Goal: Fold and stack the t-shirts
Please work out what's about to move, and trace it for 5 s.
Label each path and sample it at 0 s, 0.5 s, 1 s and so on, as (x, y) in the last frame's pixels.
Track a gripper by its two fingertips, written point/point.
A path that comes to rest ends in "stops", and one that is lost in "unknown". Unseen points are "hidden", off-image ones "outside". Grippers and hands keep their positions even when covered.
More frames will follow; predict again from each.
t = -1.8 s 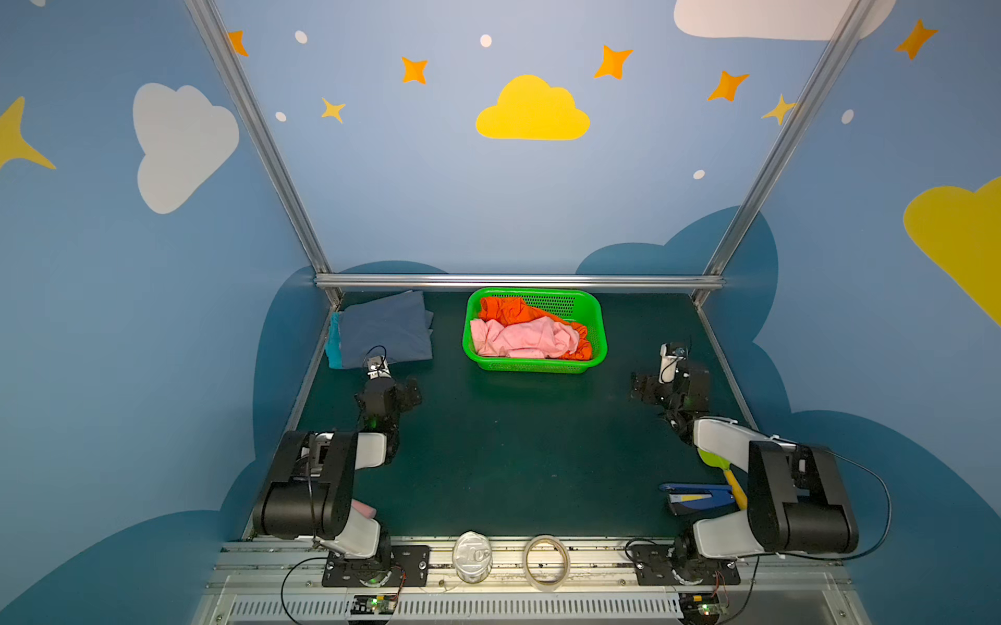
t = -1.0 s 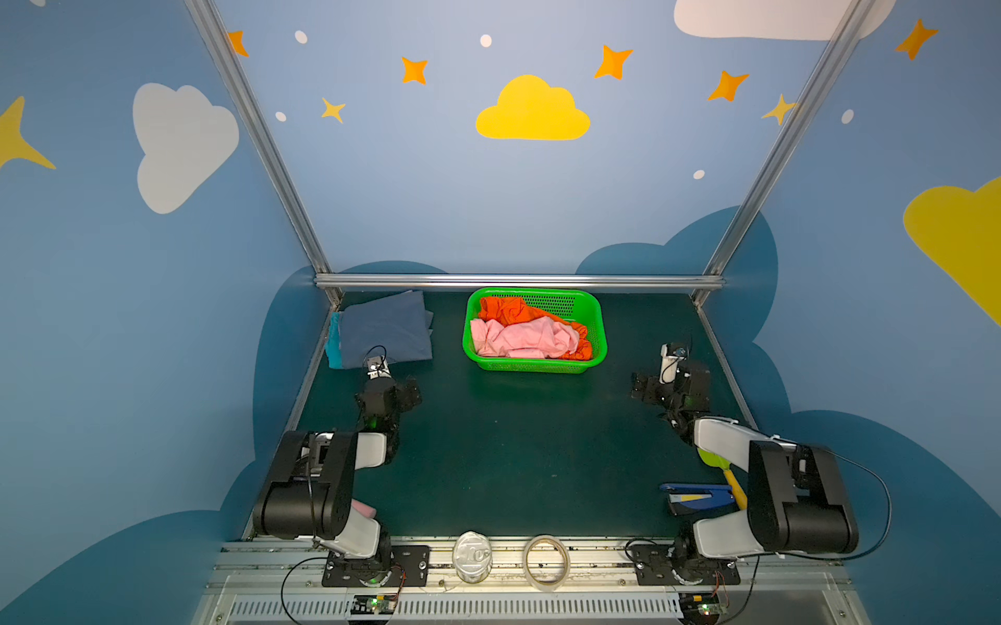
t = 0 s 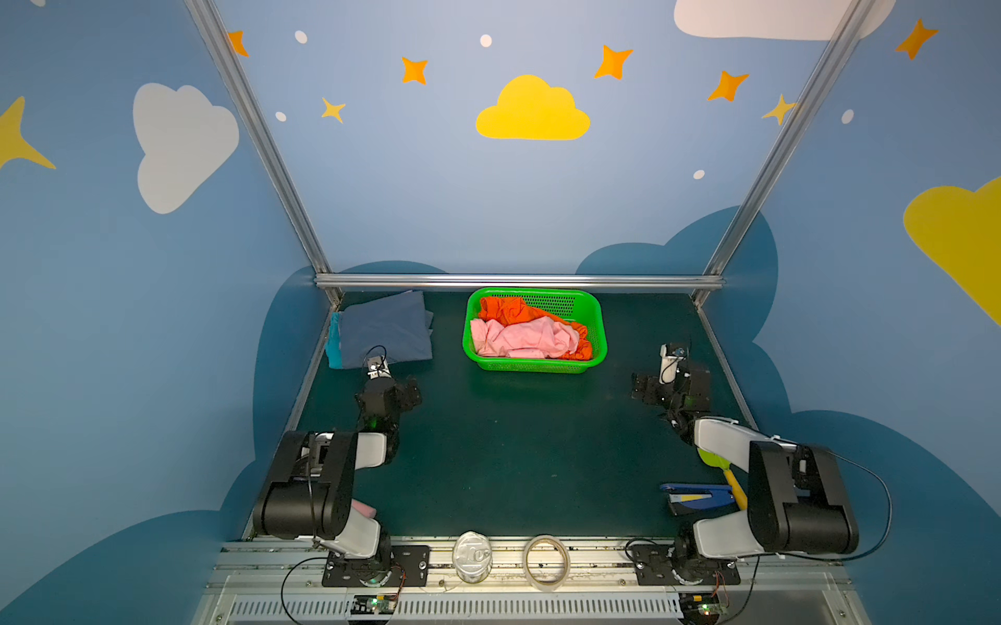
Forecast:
pink t-shirt: (526, 337) (526, 337) (526, 337) (523, 336) (510, 336) (486, 396) (479, 457) stops
robot's left gripper: (375, 387)/(411, 378) (357, 358)/(392, 337) (347, 396)/(370, 364) (363, 403)/(385, 376) (392, 388)/(406, 373) (392, 374)/(406, 359) (425, 386)/(440, 373) (436, 387)/(452, 376) (432, 393)/(451, 382) stops
robot's right gripper: (634, 376)/(669, 379) (626, 349)/(665, 350) (533, 325)/(554, 319) (507, 342)/(513, 340) (508, 279)/(508, 279) (488, 341)/(488, 341) (528, 362)/(547, 347) (529, 374)/(542, 357) (536, 355)/(539, 352) (567, 362)/(570, 361) (548, 366)/(564, 355)

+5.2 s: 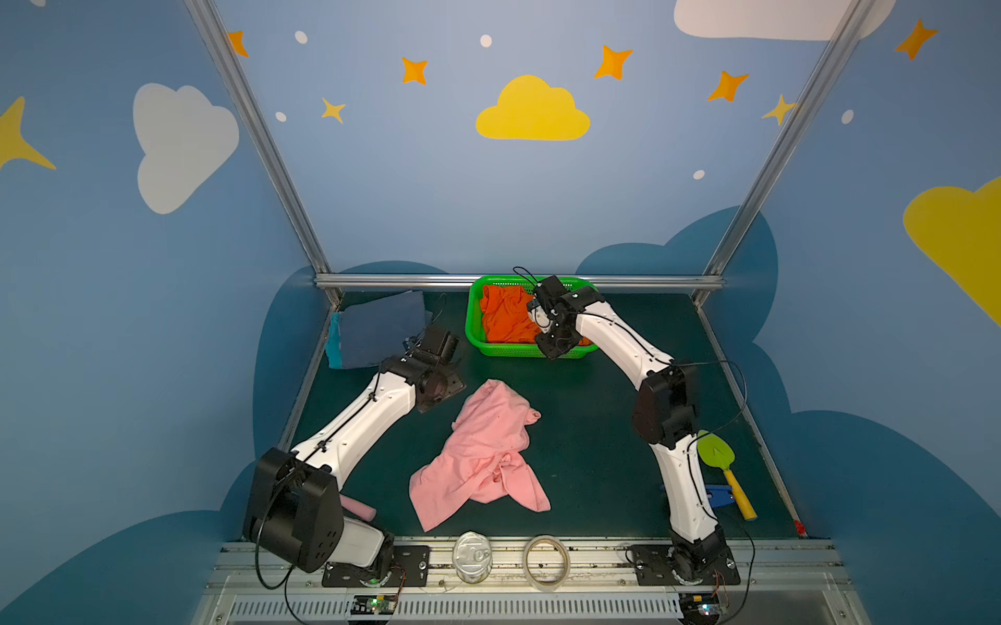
green plastic basket: (535, 317) (535, 317) (535, 318) (536, 319) (602, 345) (660, 341) (674, 339) (684, 339) stops
orange t-shirt: (533, 317) (533, 317) (534, 318) (535, 319) (602, 353) (658, 345) (670, 343) stops
robot's left gripper: (432, 396)/(455, 382) (433, 397)/(456, 383) (432, 398)/(457, 383) (431, 402)/(457, 387) (434, 404)/(460, 389) (435, 405)/(461, 391) (445, 399)/(471, 386) (453, 398)/(479, 386) (456, 397)/(484, 385) (445, 445)/(478, 437) (498, 447)/(528, 448)
robot's right gripper: (546, 355)/(557, 349) (563, 380)/(566, 378) (535, 355)/(556, 338) (531, 358)/(540, 349) (562, 364)/(565, 363) (610, 343)/(614, 342) (620, 339)/(623, 339) (631, 338)/(634, 338) (624, 331)/(648, 332) (565, 387)/(588, 384) (552, 415)/(570, 415)

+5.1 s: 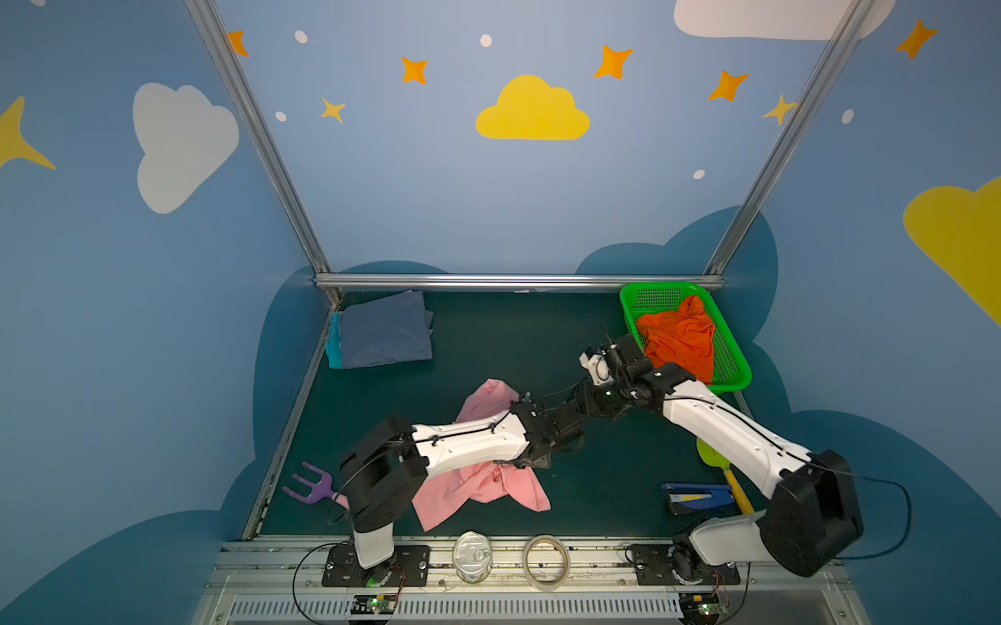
pink t-shirt: (479, 458) (479, 458) (515, 433) (547, 367) (519, 396) (491, 424) (485, 429) (485, 426) (502, 404) (506, 380) (509, 368)
robot's left gripper: (502, 450)/(533, 452) (511, 445)/(530, 448) (547, 365)/(547, 365) (465, 327)/(465, 327) (402, 411)/(430, 395) (499, 408)/(532, 407) (523, 411)/(531, 412) (516, 391)/(516, 391) (465, 355)/(465, 355) (333, 302)/(333, 301) (303, 264)/(303, 264)
robot's right gripper: (566, 407)/(583, 409) (607, 418)/(626, 421) (612, 409)/(633, 413) (604, 385)/(626, 388) (576, 401)/(598, 401) (601, 422)/(629, 427) (612, 425)/(639, 434) (603, 427)/(622, 436) (619, 376)/(619, 376) (692, 315)/(692, 315) (715, 298)/(715, 298)

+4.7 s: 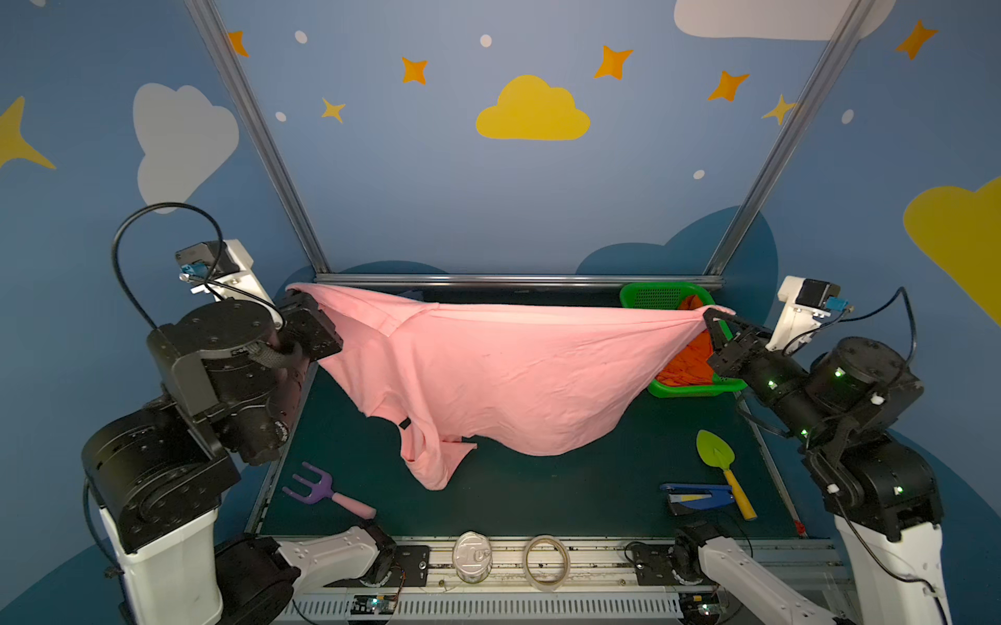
pink t-shirt: (500, 372) (516, 364) (519, 358) (517, 387) (521, 412) stops
robot's left gripper: (307, 288)/(307, 288) (289, 265)/(289, 265) (279, 267)/(280, 267) (206, 295)/(207, 295) (364, 271)/(364, 271) (439, 305)/(441, 304) (416, 292)/(435, 284) (442, 361)/(456, 357) (441, 388)/(454, 383) (436, 406)/(450, 400) (427, 422)/(443, 415)
robot's right gripper: (705, 310)/(705, 310) (732, 290)/(732, 290) (763, 288)/(763, 288) (803, 294)/(803, 294) (677, 299)/(677, 299) (619, 333)/(623, 334) (607, 293)/(627, 297) (584, 378)/(602, 378) (598, 448)/(619, 450) (614, 481)/(636, 487) (621, 458)/(643, 463)

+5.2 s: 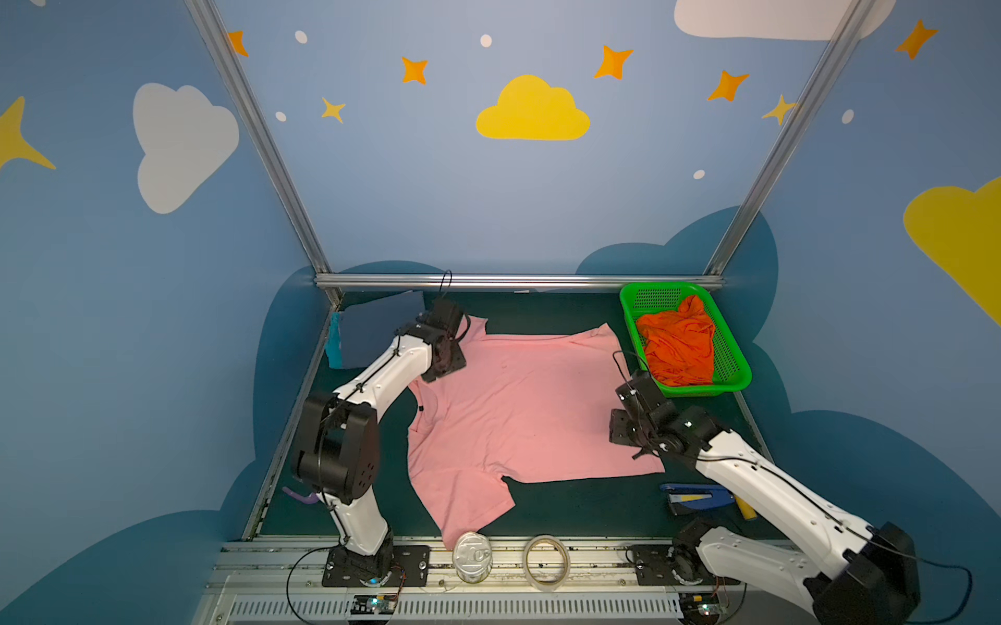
stack of folded blue t-shirts: (382, 330) (382, 330) (382, 330) (382, 330) (382, 330) (378, 330) (361, 333) stops
robot's left gripper: (435, 371)/(454, 363) (452, 322)/(469, 318) (442, 318)/(466, 316) (436, 320)/(458, 316) (439, 322)/(465, 318) (427, 326)/(453, 319) (407, 325)/(432, 312) (434, 326)/(460, 318) (443, 304)/(473, 304) (431, 321)/(458, 318) (437, 322)/(437, 322)
robot's right gripper: (612, 424)/(636, 427) (601, 332)/(619, 334) (583, 322)/(601, 323) (586, 317)/(603, 319) (582, 317)/(599, 320) (581, 322)/(597, 325) (585, 321)/(601, 326) (587, 321)/(603, 326) (585, 315)/(608, 322) (578, 324)/(601, 331) (588, 329)/(588, 329)

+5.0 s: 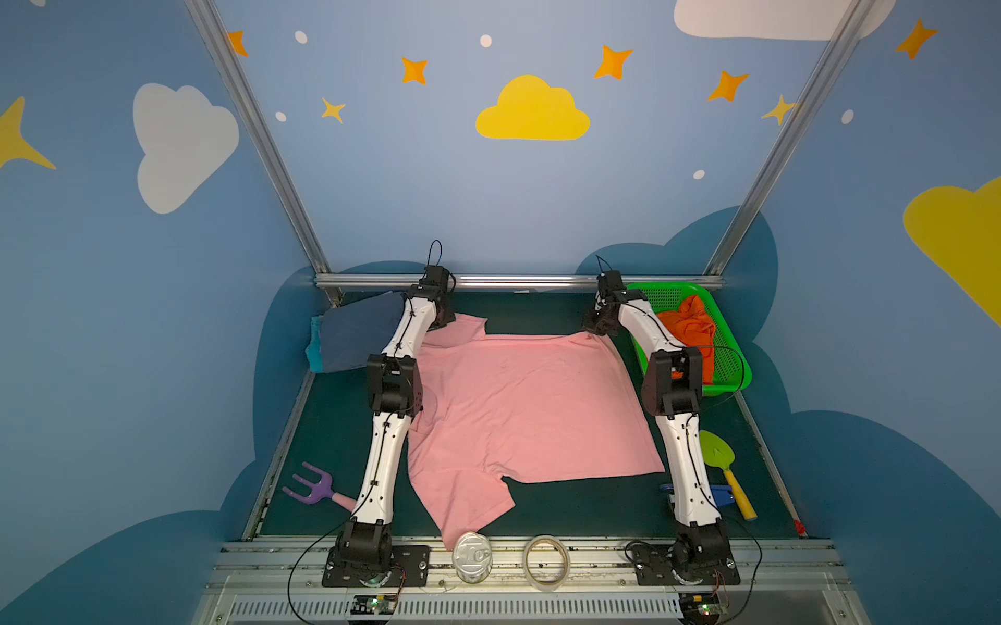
robot's left gripper: (437, 322)/(437, 322) (435, 307)/(435, 307) (425, 319)/(450, 311) (431, 323)/(445, 319) (435, 322)/(435, 321) (437, 308)/(437, 308) (432, 306)/(432, 306) (427, 326)/(427, 326) (432, 372)/(432, 372) (433, 408)/(434, 408) (420, 417)/(433, 413)
robot's right gripper: (588, 329)/(588, 329) (593, 323)/(593, 323) (586, 311)/(604, 315) (578, 319)/(600, 324) (578, 321)/(600, 325) (584, 323)/(593, 325) (594, 328)/(594, 328) (602, 317)/(602, 317) (608, 349)/(608, 349) (612, 366)/(612, 366) (610, 366)/(624, 370)

